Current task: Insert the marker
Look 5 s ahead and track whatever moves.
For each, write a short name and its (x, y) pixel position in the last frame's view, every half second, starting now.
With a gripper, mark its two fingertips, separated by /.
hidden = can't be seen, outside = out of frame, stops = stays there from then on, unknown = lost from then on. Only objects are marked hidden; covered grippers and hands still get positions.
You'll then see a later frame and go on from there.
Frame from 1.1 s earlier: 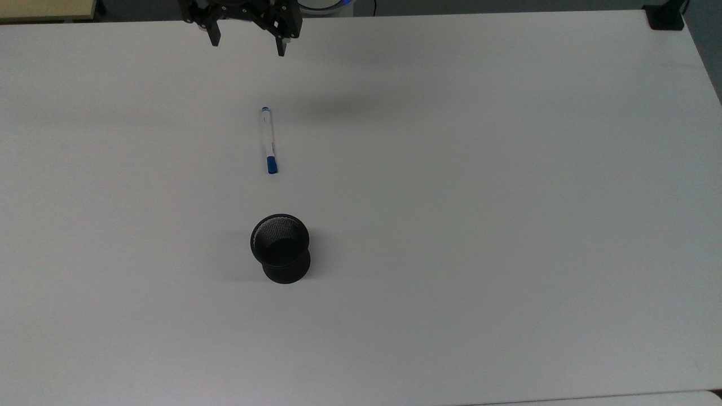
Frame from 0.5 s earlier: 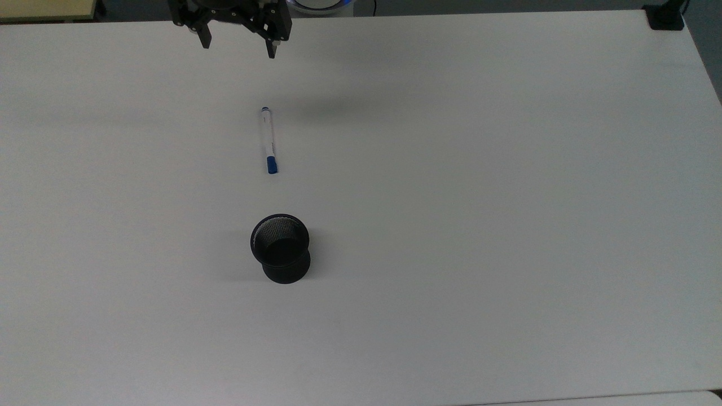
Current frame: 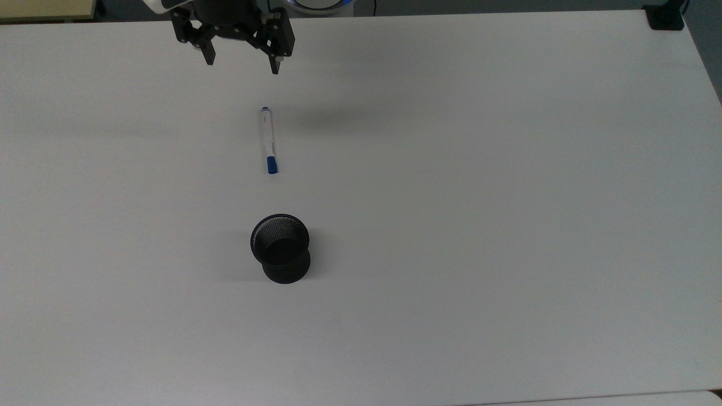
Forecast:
white marker with blue cap: (270, 141) (270, 141) (270, 141) (270, 141) (270, 141) hidden hidden (258, 162) (241, 198) (245, 233) (269, 250)
gripper: (215, 61)/(273, 69) (238, 127)/(290, 132) (256, 158)/(298, 153) (262, 167)/(293, 162) (262, 168)/(288, 164) (267, 170)/(284, 167) (271, 169)/(279, 168) (256, 172)/(265, 171) (235, 204)/(247, 204) (224, 242)/(236, 243) (257, 259)/(269, 261)

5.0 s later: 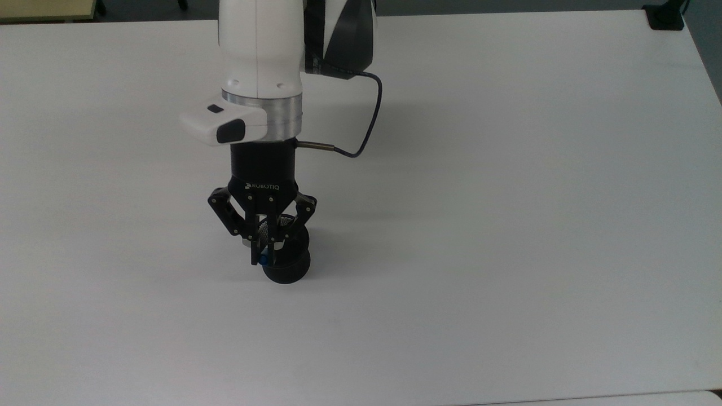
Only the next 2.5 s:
gripper: (256, 259)/(268, 260) (258, 259)/(276, 261) (248, 254)/(289, 259) (234, 197)/(294, 206) (240, 106)/(298, 116) (248, 62)/(307, 70)

